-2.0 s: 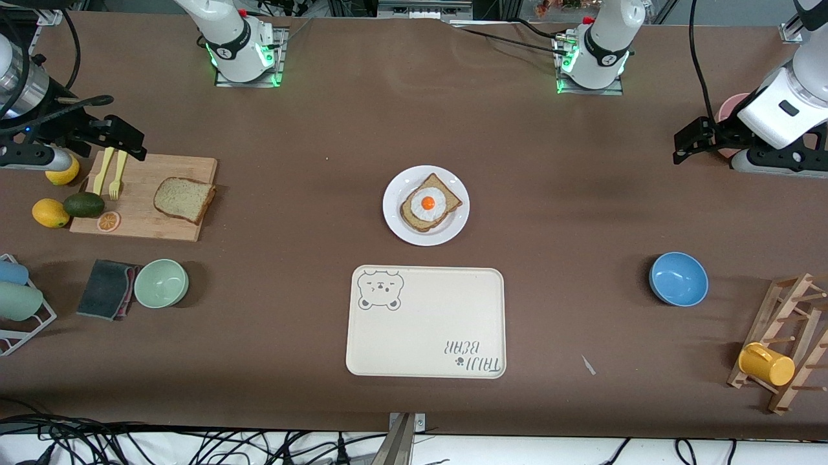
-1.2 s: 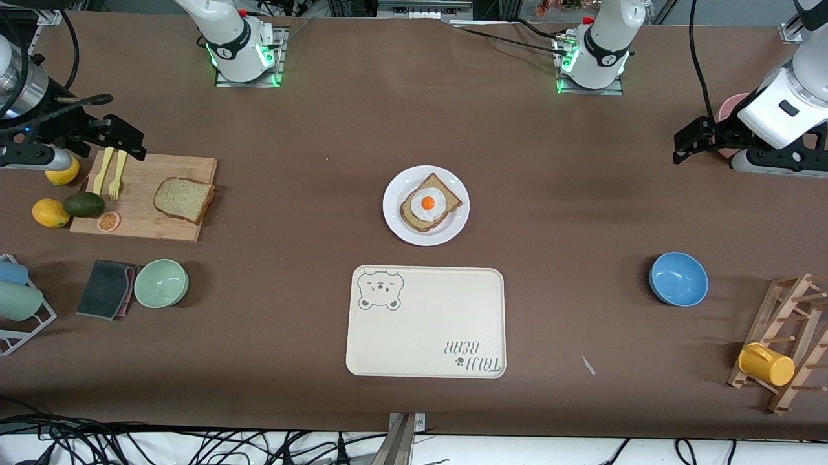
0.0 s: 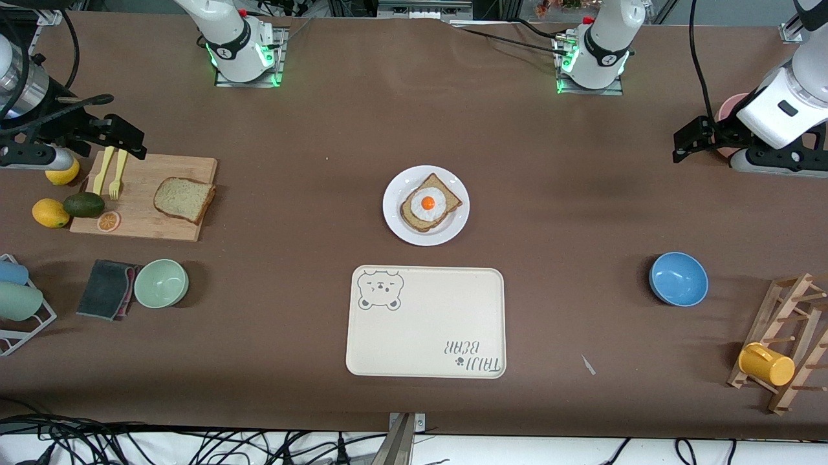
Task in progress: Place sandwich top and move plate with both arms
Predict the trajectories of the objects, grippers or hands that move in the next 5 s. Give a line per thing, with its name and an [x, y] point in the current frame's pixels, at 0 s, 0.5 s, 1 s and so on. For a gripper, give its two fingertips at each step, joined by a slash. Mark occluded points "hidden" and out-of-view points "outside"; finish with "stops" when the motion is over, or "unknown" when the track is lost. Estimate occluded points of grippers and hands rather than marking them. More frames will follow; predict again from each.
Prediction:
robot's right gripper: [90, 152]/[141, 155] [90, 152]/[141, 155] [113, 156]/[163, 157] [129, 161]/[177, 167] [148, 177]/[193, 190] [164, 185]/[202, 199] [174, 198]/[209, 211] [185, 196]/[216, 207] [190, 197]/[207, 202] stops

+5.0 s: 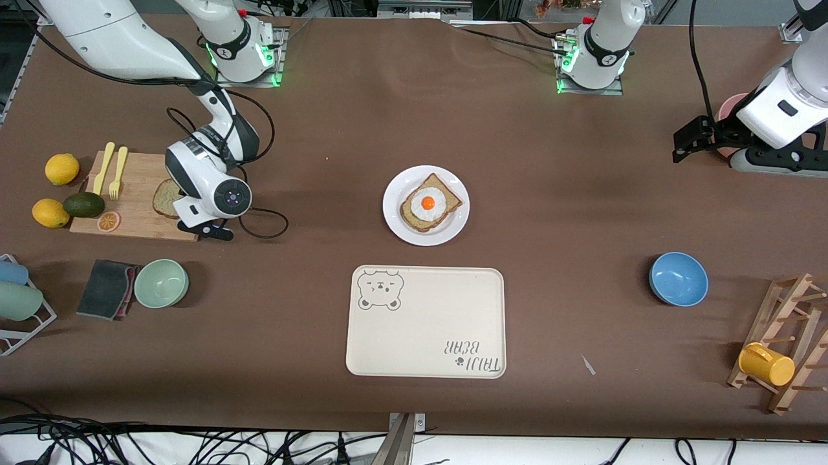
plain bread slice: [184, 199] [183, 199] [184, 198] [201, 197] [267, 207] [382, 213] [426, 216] [428, 212] stops
robot's left gripper: [675, 158]/[726, 162] [675, 158]/[726, 162] [675, 158]/[726, 162] [675, 158]/[726, 162] [675, 158]/[726, 162] [675, 158]/[726, 162] [675, 158]/[726, 162] [675, 158]/[726, 162] [675, 158]/[726, 162] [675, 158]/[726, 162] [659, 163]/[706, 168]
robot's right gripper: [195, 196]/[211, 200] [198, 195]/[210, 198] [202, 192]/[204, 193] [225, 190]/[227, 191] [288, 194]/[291, 195] [398, 187]/[400, 187] [435, 191]/[437, 190] [437, 188]/[439, 187] [434, 187]/[440, 183] [399, 184]/[431, 171] [271, 169]/[317, 169]

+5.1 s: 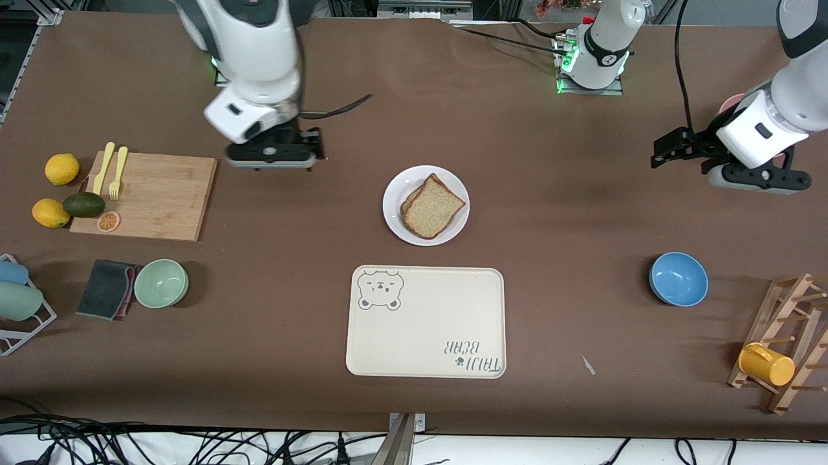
robot's left gripper: [652, 162]/[698, 169] [596, 172]/[629, 179] [543, 210]/[569, 213] [491, 215]/[507, 222] [479, 222]/[486, 229] [463, 222]/[471, 229] [462, 222]/[469, 228] [454, 218]/[461, 224] [450, 219]/[456, 223] stops
robot's right gripper: [255, 167]/[303, 168] [140, 155]/[189, 158] [63, 152]/[112, 161] [69, 163]/[119, 171] [67, 166]/[117, 173] [71, 172]/[121, 178] [73, 188]/[121, 194] [61, 182]/[109, 189] [57, 183]/[107, 189] [62, 176]/[112, 182] [64, 176]/[114, 181]

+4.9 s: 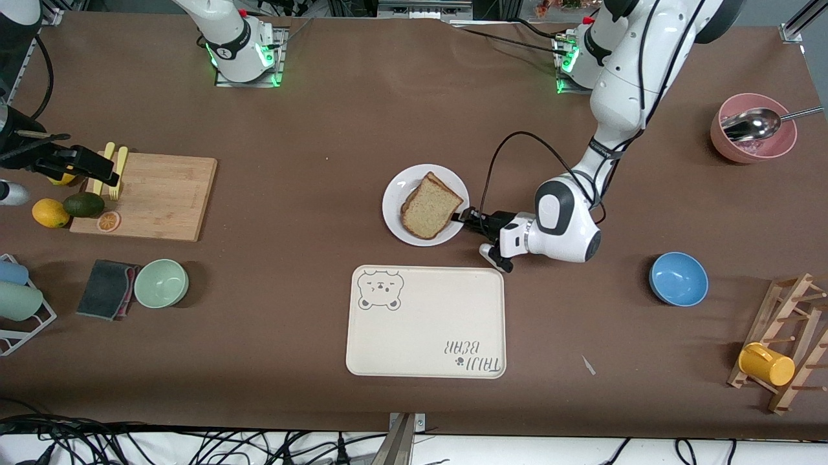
plain bread slice: [431, 207] [442, 235] [452, 264] [460, 296] [456, 330] [450, 327] stops
white round plate: [426, 204] [434, 233] [443, 261] [448, 292] [444, 325] [440, 321] stops
toast with fried egg: [430, 203] [438, 230] [445, 258] [451, 289] [447, 321] [442, 318] stops
robot's left gripper: [453, 217]/[454, 217] [466, 220]/[467, 221] [474, 250]/[474, 250] [487, 301]/[488, 302] [477, 320]/[478, 320] [470, 316]/[471, 316] [468, 315]/[470, 315] [469, 320]/[480, 320] [479, 317]/[495, 321] [504, 308]/[526, 317] [552, 293]/[582, 307]

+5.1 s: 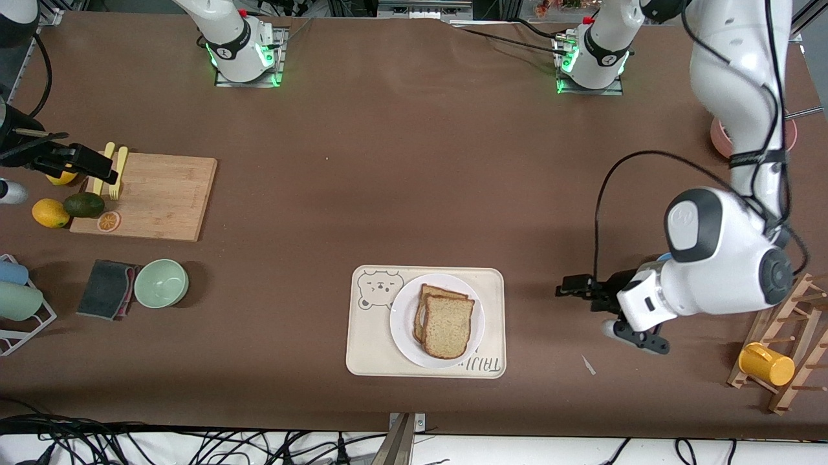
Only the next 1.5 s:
robot's left gripper: [559, 290]/[591, 304] [616, 256]/[661, 271] [638, 201]/[692, 213] [667, 187]/[721, 193]

